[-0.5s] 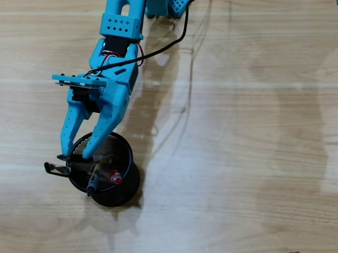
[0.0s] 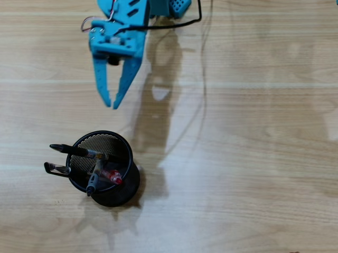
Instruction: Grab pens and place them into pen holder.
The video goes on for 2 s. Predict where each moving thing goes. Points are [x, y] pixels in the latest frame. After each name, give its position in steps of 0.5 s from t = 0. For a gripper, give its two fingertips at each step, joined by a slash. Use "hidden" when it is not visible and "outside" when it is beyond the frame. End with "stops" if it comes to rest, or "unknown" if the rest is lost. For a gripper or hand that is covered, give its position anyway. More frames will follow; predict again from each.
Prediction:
blue gripper: [109, 106]/[115, 109] [154, 69]/[155, 71] [158, 65]/[159, 66] [160, 60]/[160, 61] [160, 59]/[161, 61]

